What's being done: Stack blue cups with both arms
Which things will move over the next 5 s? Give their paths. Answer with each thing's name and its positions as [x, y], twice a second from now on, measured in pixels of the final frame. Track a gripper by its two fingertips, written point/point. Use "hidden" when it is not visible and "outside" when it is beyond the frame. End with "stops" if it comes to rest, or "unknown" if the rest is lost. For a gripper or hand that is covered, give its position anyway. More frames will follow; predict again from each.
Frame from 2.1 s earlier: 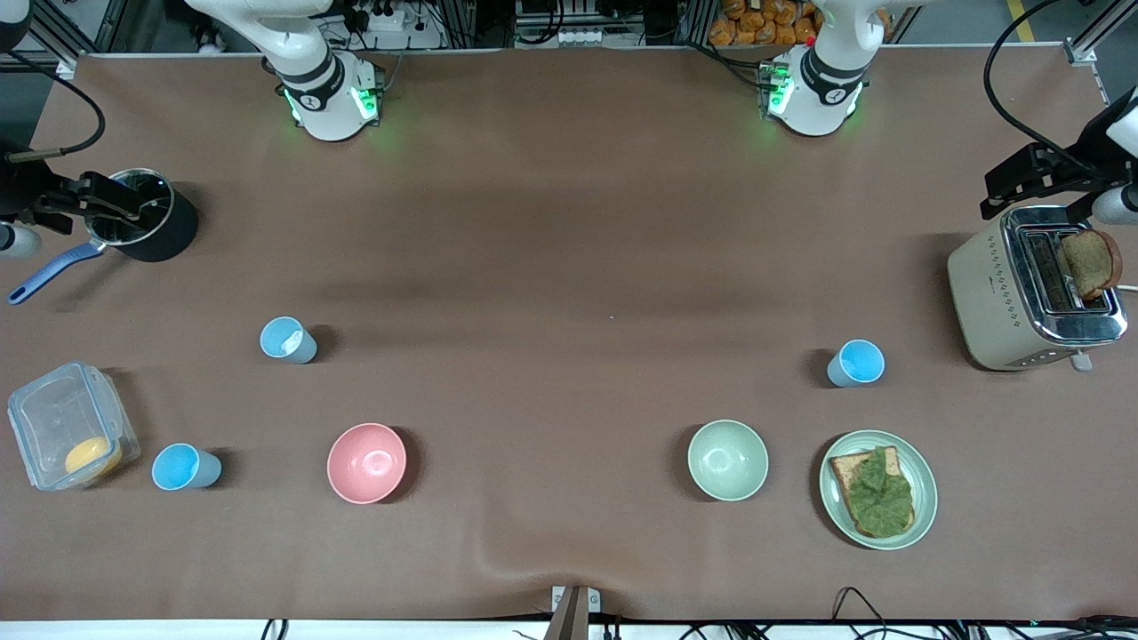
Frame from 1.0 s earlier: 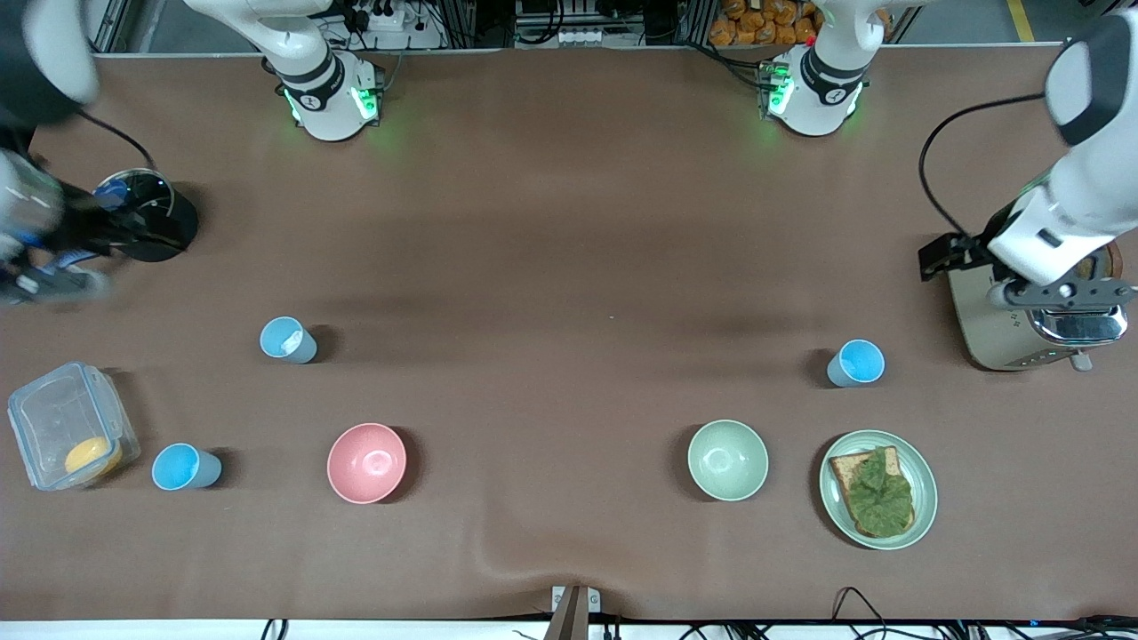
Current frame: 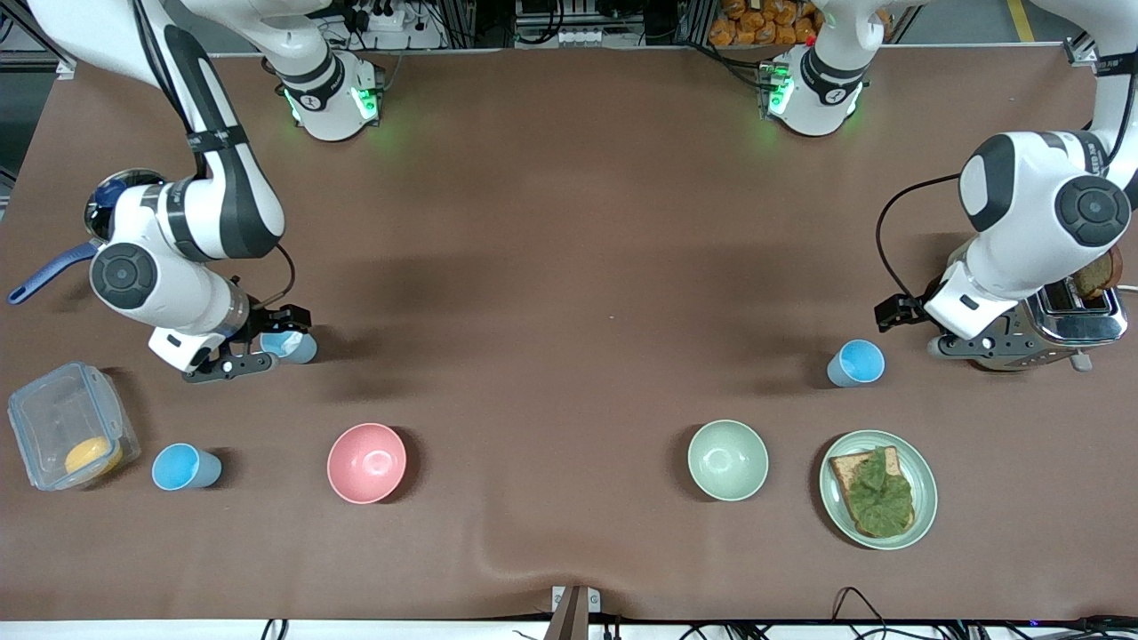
pale blue cup: [288, 340] [292, 341] [293, 342] [295, 342] [316, 337] [387, 327] hidden hidden hidden hidden [521, 306]
bright blue cup: [855, 363] [855, 363] [855, 363] [855, 363] [856, 363] [859, 365] [856, 356] [857, 340] [847, 330] [807, 325] [739, 312]
robot's left gripper: [884, 328]/[939, 327] [876, 337]/[929, 336] [873, 352]/[924, 350] [863, 358]/[912, 356] [861, 361]/[896, 359] [878, 365]/[880, 365] [884, 358]/[885, 358] [875, 335]/[877, 335] [876, 330]/[877, 330] [833, 323]/[835, 323] [760, 306]/[761, 305]
robot's right gripper: [250, 338]/[302, 329] [270, 345]/[318, 336] [277, 340]/[325, 330] [297, 335]/[320, 330] [310, 332]/[311, 332] [374, 322]/[375, 322] [491, 299]/[492, 299] [536, 305]/[538, 305] [534, 305]/[558, 309] [490, 310]/[541, 314] [366, 324]/[422, 326]

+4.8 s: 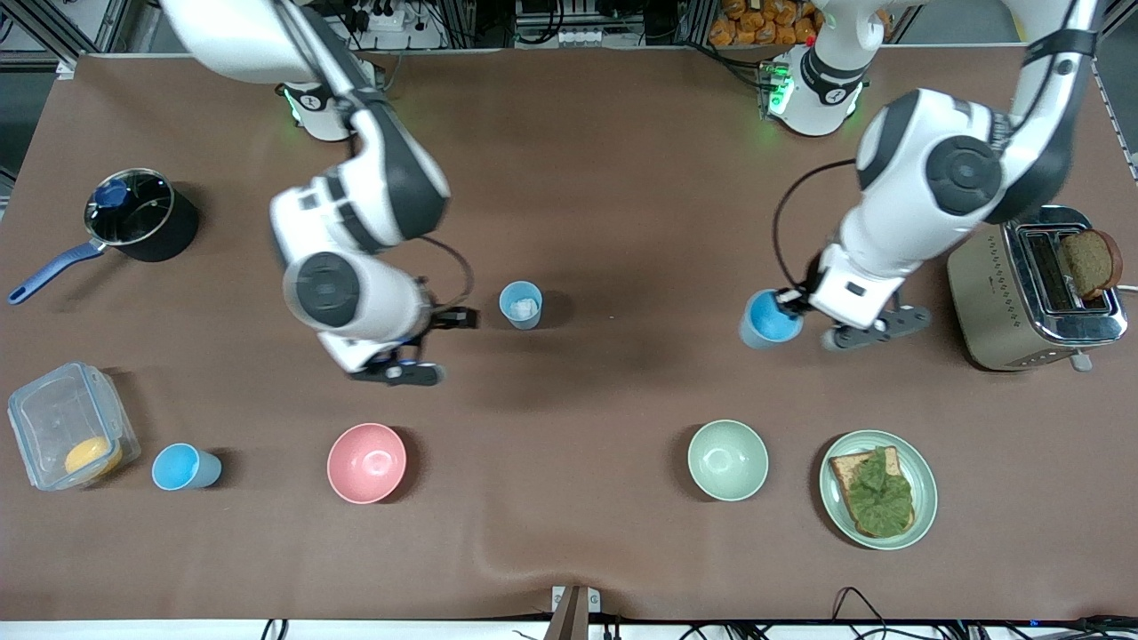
bright blue cup: [770, 320] [674, 295] [585, 281] [531, 279] [518, 290] stops
robot's left gripper: [791, 314]/[793, 314] [694, 289]/[695, 288] [592, 266]/[593, 266] [540, 267]/[541, 267] [537, 281]/[538, 281] [526, 290]/[541, 283] [578, 314]/[628, 287] [761, 325]/[820, 296] [855, 312]/[921, 285] [934, 291]/[1009, 277] [962, 270]/[1041, 268]
robot's right gripper: [410, 318]/[465, 321] [287, 326]/[345, 328] [177, 311]/[238, 311] [86, 260]/[154, 263] [72, 259]/[139, 265] [77, 261]/[145, 266] stops

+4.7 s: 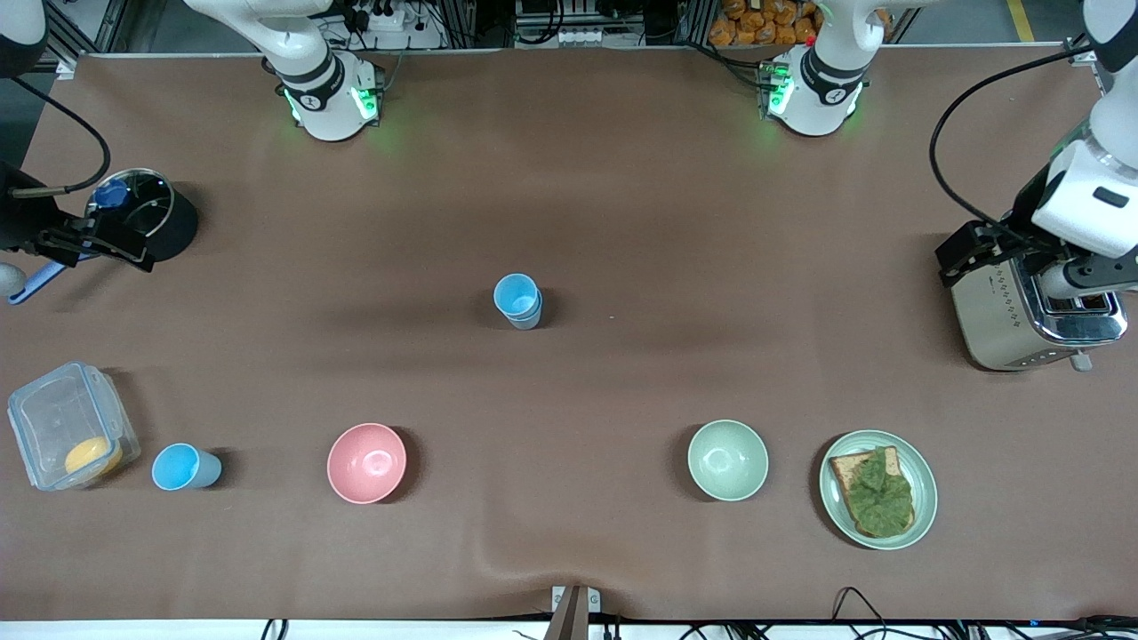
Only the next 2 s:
robot's left gripper: [948, 281]/[1025, 269] [964, 264]/[1040, 263] [969, 255]/[1044, 251] stops

